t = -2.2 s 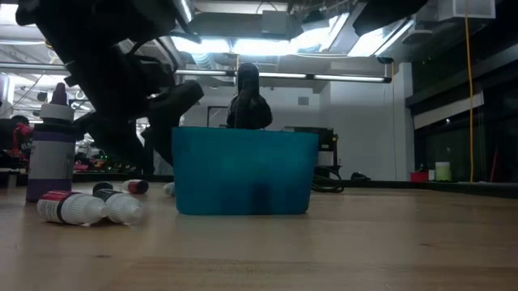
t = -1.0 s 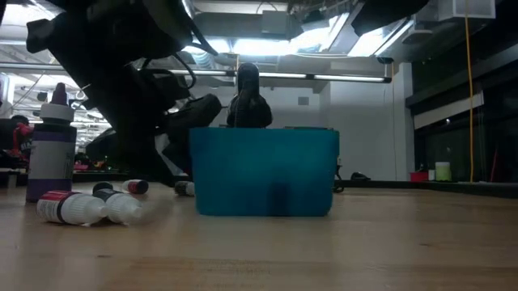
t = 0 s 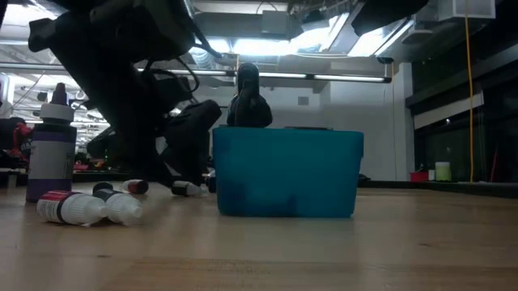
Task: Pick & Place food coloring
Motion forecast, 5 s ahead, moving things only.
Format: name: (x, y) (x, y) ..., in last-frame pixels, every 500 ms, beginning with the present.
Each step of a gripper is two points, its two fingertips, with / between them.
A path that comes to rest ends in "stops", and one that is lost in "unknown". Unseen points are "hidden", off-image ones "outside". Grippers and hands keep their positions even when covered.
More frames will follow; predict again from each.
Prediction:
robot's left gripper: (176, 184)/(201, 182) (166, 175)/(184, 182) (157, 178)/(153, 190) (185, 153)/(167, 155) (192, 150)/(174, 150) (185, 182)/(165, 185) (184, 194)/(164, 198) (180, 195)/(167, 198) (176, 196)/(170, 198) (175, 196)/(167, 198) (179, 193)/(170, 196)
robot's right gripper: (354, 27)/(357, 33) (354, 27)/(357, 33) (356, 27)/(358, 35) (358, 29)/(359, 36) (360, 32)/(361, 38) (360, 33)/(361, 39) stops

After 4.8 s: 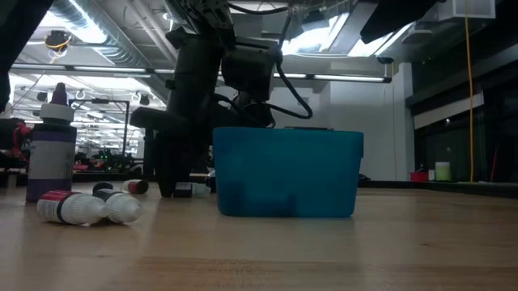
small dark bottle with white cap: (191, 190) (191, 190) (191, 190) (191, 190) (190, 190) (186, 179) (176, 124) hidden hidden hidden hidden
robot's left gripper: (175, 195)/(166, 198) (182, 191)/(175, 195) (192, 191)/(189, 196) (182, 196)/(181, 201) (180, 199)/(180, 202) (171, 190)/(170, 191) (183, 136)/(182, 135) (204, 30)/(203, 24) outside outside outside
robot's right gripper: (363, 36)/(363, 41) (363, 36)/(363, 41) (363, 36)/(363, 41) (363, 36)/(363, 41) (363, 36)/(364, 41) (363, 36)/(364, 41) (348, 15)/(350, 25) outside outside outside outside

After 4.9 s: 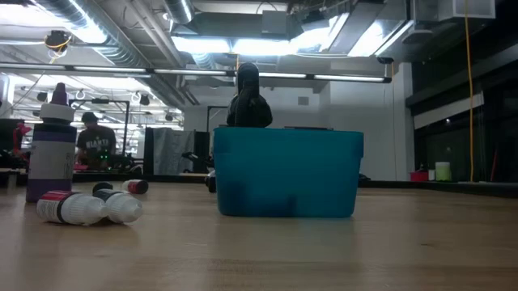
small dark bottle with white cap: hidden hidden hidden hidden (270, 36) (278, 72) (287, 107) (294, 149) (299, 185) (299, 188) (299, 194)
robot's left gripper: outside outside outside outside (226, 17)/(227, 2) (222, 6)/outside (220, 2)/outside (220, 2)/outside outside (212, 1)/outside (212, 2)/outside
robot's right gripper: outside outside outside outside (270, 45)/(269, 51) (286, 103)/(285, 106) (293, 115)/(292, 117) (292, 149)/(292, 149) (288, 152)/(288, 153) (288, 152)/(288, 153) (286, 148)/(286, 149)

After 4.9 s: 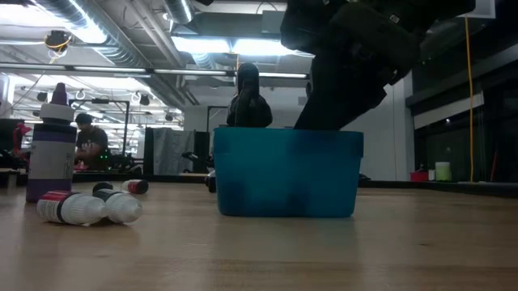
red food coloring bottle: hidden hidden hidden hidden hidden hidden hidden hidden hidden (363, 19) (329, 49)
robot's left gripper: (213, 2)/outside (199, 3)/outside outside outside outside outside outside stops
robot's right gripper: (287, 152)/(288, 153) (289, 92)/(288, 97) (423, 56)/(416, 62) outside/(497, 17) outside outside outside outside outside outside/(414, 11) (326, 13)/(322, 23)

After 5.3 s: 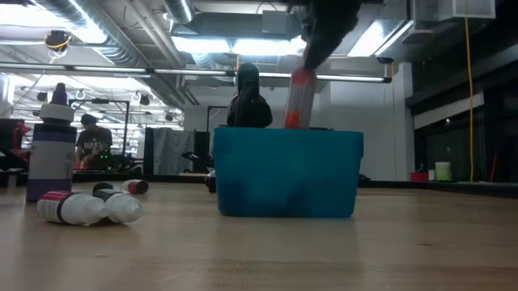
red food coloring bottle: (301, 95) (289, 147) (292, 162) stops
robot's left gripper: outside outside outside outside outside (118, 29)/(122, 23) (112, 52)/(117, 47) (111, 54)/(116, 48) (111, 54)/(116, 48) (110, 56)/(114, 50) (107, 59)/(111, 52)
robot's right gripper: (307, 70)/(304, 76) (294, 121)/(290, 123) (297, 138)/(292, 139) (308, 99)/(304, 105) (400, 31)/(390, 45) outside outside outside outside outside outside

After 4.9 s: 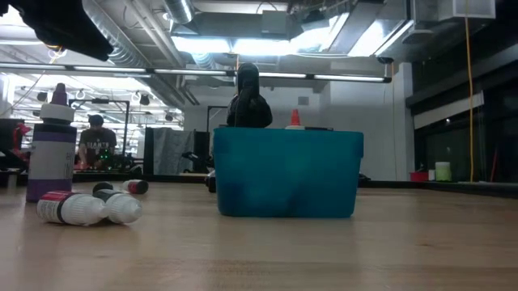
orange food coloring bottle: hidden hidden hidden hidden hidden hidden hidden hidden (321, 32) (291, 112) (288, 150)
robot's left gripper: (108, 58)/(112, 52) (107, 60)/(111, 52) (106, 61)/(110, 53) (105, 62)/(109, 54) (102, 64)/(105, 57) (102, 65)/(105, 57) (102, 65)/(105, 57) (102, 67)/(105, 60) (101, 71)/(105, 65) stops
robot's right gripper: outside outside outside outside outside outside outside outside outside/(319, 6) (284, 83)/(281, 86) (295, 131)/(291, 131)

